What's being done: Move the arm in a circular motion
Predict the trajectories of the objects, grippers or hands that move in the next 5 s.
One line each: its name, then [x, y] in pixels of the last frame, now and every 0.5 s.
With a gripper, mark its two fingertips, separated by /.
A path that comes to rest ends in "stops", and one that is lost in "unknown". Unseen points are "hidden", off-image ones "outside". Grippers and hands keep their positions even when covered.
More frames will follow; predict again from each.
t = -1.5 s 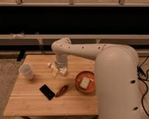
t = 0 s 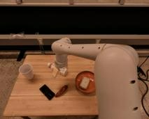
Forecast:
robot's right gripper: [54, 78]/[66, 69] [54, 78]/[66, 69] [55, 75]/[66, 66] [53, 68]/[63, 60] [43, 68]/[52, 58] [34, 76]/[43, 63] [26, 89]/[34, 73] [34, 97]/[42, 80] [51, 99]/[60, 82] [67, 91]/[77, 78] [75, 78]/[84, 67]

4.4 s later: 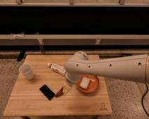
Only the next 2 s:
robot's right gripper: [65, 93]/[74, 79] [74, 81]/[83, 70] [74, 71]/[82, 60] [66, 66]/[72, 55] [63, 65]/[68, 54]

